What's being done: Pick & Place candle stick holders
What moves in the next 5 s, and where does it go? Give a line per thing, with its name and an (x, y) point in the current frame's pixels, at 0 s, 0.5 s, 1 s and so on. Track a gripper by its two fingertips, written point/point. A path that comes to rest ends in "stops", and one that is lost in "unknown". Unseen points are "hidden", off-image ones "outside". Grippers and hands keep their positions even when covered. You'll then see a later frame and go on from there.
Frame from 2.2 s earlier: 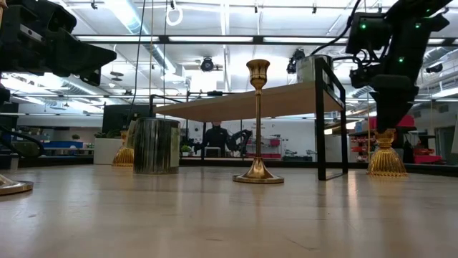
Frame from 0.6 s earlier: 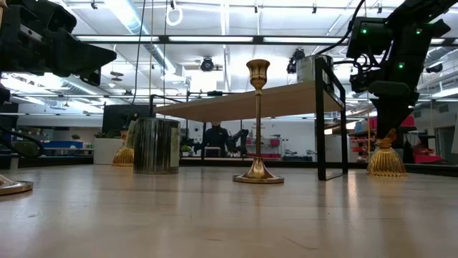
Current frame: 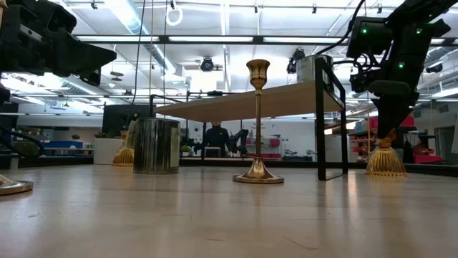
amber ribbed glass candle holder: (386, 153) (386, 150) (395, 138) (397, 106) (390, 78) (376, 67) (373, 63) (369, 60) (366, 60) (367, 65) (368, 70)
robot's right gripper: (379, 139)/(382, 139) (380, 135)/(384, 136) (389, 121)/(392, 122) (393, 88)/(396, 91) (383, 58)/(385, 63) (375, 52)/(376, 58) (375, 52)/(376, 58) (367, 39)/(368, 46) (364, 46)/(367, 51) (367, 56)/(371, 56) (365, 61)/(369, 60)

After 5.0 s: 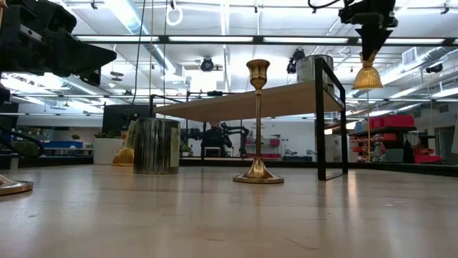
amber ribbed glass candle holder: (368, 70) (328, 74) (291, 76) (267, 75) (254, 81) (256, 83) (259, 86) (261, 88) (261, 89) (259, 88) (258, 87)
robot's right gripper: (365, 61)/(369, 60) (333, 57)/(338, 56) (294, 62)/(297, 64) (267, 58)/(270, 62) (258, 64)/(261, 68) (259, 67)/(263, 71) (261, 71)/(264, 74) (263, 74)/(266, 76) (259, 78)/(262, 79) (255, 76)/(259, 77) (252, 77)/(256, 78)

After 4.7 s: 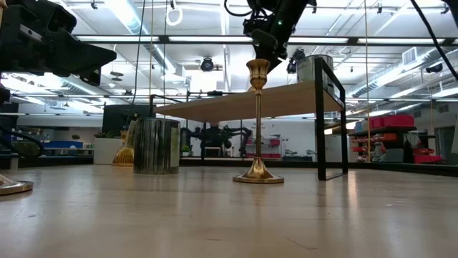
robot's right gripper: (254, 77)/(258, 78) (251, 77)/(255, 78) (254, 78)/(259, 79) (255, 79)/(260, 80) (254, 78)/(260, 80) (249, 75)/(258, 77) (262, 56)/(270, 60) (273, 77)/(277, 78) (275, 84)/(275, 84) (278, 62)/(278, 62) (282, 39)/(282, 40)

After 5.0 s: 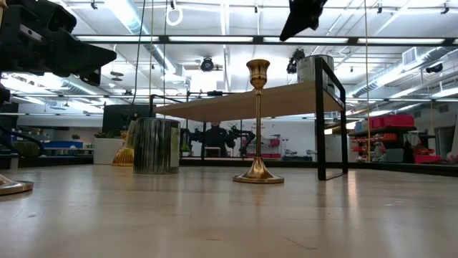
robot's right gripper: (282, 39)/(282, 40) (282, 19)/(282, 20) outside outside outside outside outside outside outside outside/(454, 61) outside

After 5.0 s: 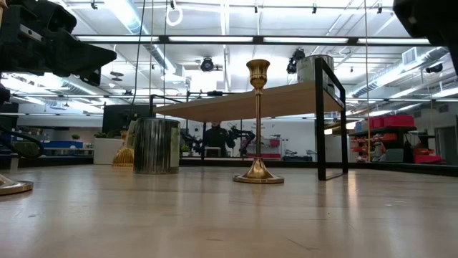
shiny metal can: hidden hidden hidden hidden (425, 4) (399, 5) (356, 6) (312, 7) (293, 20) (289, 41) (287, 59)
robot's right gripper: outside outside outside outside outside outside outside outside outside/(280, 11) (287, 29)/(282, 42) (284, 45)/(282, 55)

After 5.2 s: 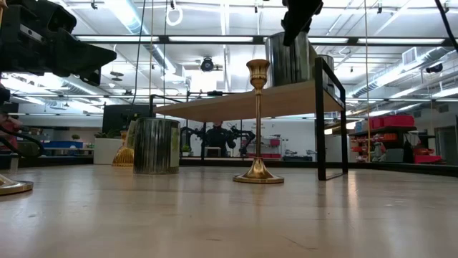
shiny metal can: (288, 61) (291, 62) (292, 62) (293, 62) (292, 62) (292, 62) (292, 62) (291, 62) (293, 63) (295, 64) (297, 64)
robot's right gripper: (286, 46)/(284, 56) (288, 47)/(286, 57) (291, 48)/(288, 58) (292, 48)/(289, 58) (292, 47)/(288, 58) (292, 47)/(288, 59) (295, 34)/(291, 48) (301, 24)/(295, 37) (304, 47)/(301, 52) (303, 51)/(302, 51) (310, 48)/(309, 48)

